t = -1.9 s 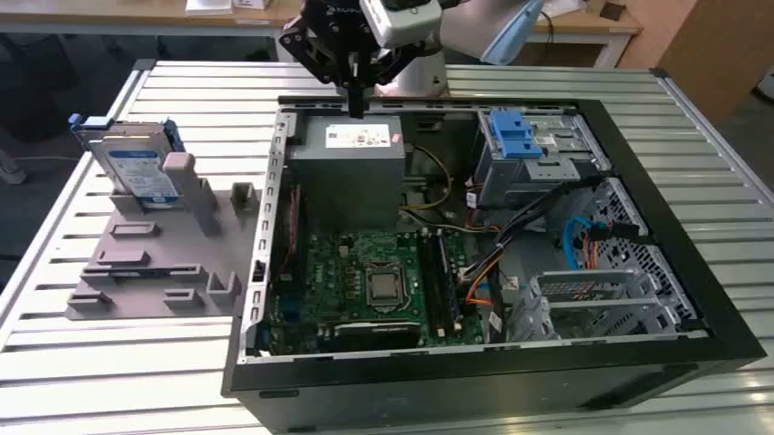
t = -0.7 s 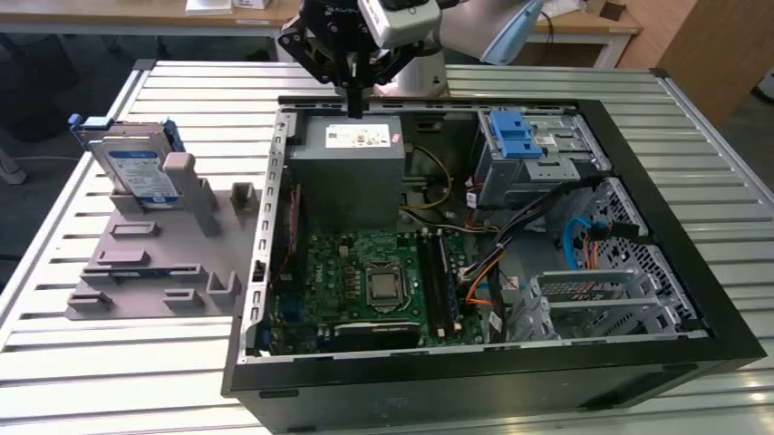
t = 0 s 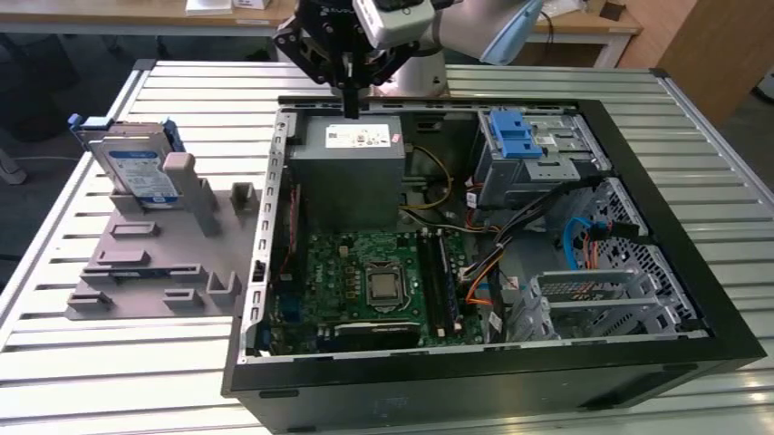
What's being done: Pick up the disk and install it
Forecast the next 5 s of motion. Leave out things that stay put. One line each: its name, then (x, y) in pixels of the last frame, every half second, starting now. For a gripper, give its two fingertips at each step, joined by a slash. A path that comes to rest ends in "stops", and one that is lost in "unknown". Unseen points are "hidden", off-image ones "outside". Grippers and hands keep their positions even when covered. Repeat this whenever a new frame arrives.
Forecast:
gripper: (355, 117)/(355, 117) (353, 117)/(352, 117) (349, 118)/(349, 118) (346, 118)/(345, 118) (341, 118)/(340, 118) (335, 119)/(334, 119) (331, 119)/(330, 119) (326, 119)/(325, 119) (322, 120)/(322, 120) stops

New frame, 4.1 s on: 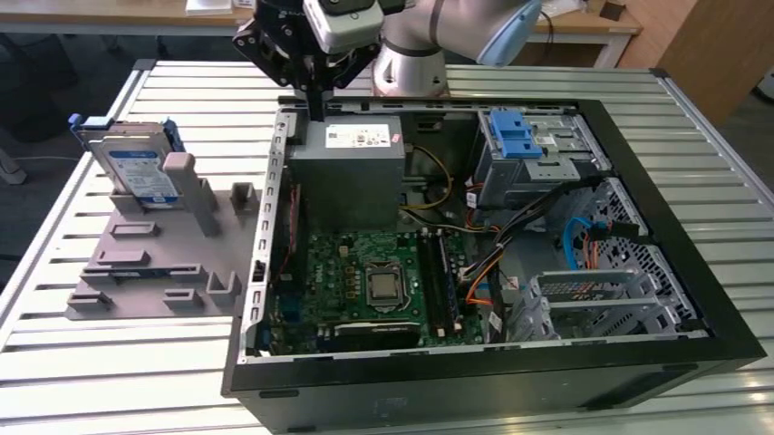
gripper: (322, 120)/(321, 120) (319, 120)/(318, 120) (316, 120)/(315, 120) (313, 121)/(312, 121) (309, 121)/(308, 121) (305, 121)/(304, 121) (301, 122)/(301, 122) (298, 122)/(297, 122) (294, 122)/(294, 122) (291, 122)/(290, 122) (287, 123)/(287, 123)

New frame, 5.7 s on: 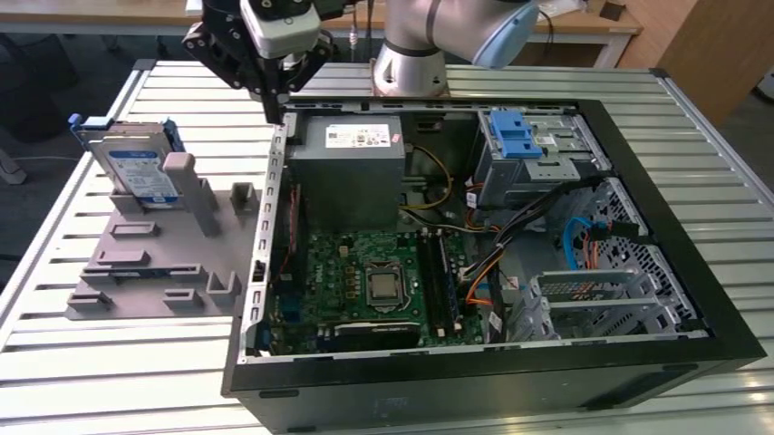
gripper: (280, 123)/(280, 123) (275, 123)/(274, 123) (270, 123)/(269, 123) (264, 124)/(263, 124) (257, 124)/(257, 124) (248, 122)/(247, 122) (239, 120)/(239, 120) (232, 118)/(232, 118) (226, 117)/(225, 117) (220, 116)/(219, 116) (213, 116)/(213, 116)

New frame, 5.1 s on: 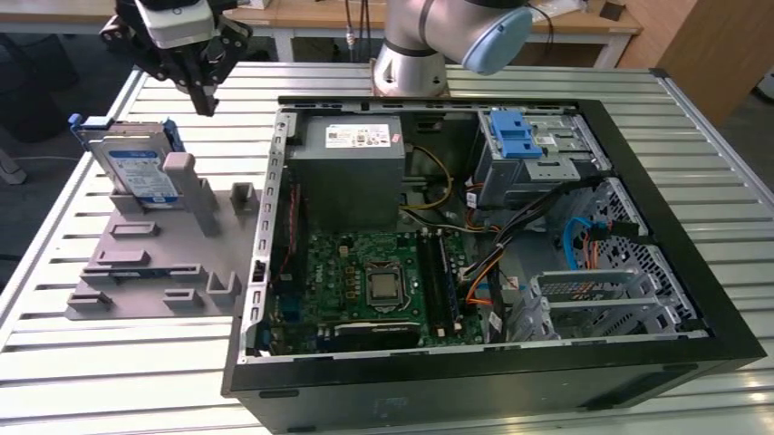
gripper: (212, 115)/(212, 115) (206, 115)/(206, 115) (201, 114)/(200, 114) (195, 114)/(194, 114) (188, 114)/(188, 114) (183, 113)/(182, 113) (177, 113)/(176, 113) (172, 113)/(171, 113) (167, 112)/(166, 112) (162, 112)/(161, 112) (156, 111)/(156, 111)

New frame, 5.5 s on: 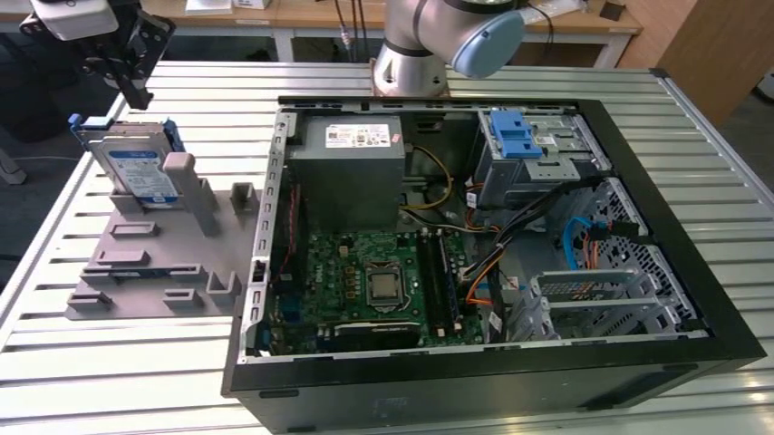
gripper: (148, 110)/(147, 110) (142, 107)/(141, 107) (136, 106)/(136, 106) (131, 104)/(130, 104) (124, 102)/(124, 102) (119, 101)/(118, 101) (113, 98)/(113, 98) (104, 98)/(103, 98) (97, 98)/(96, 98) (89, 98)/(88, 98) (87, 98)/(86, 98)

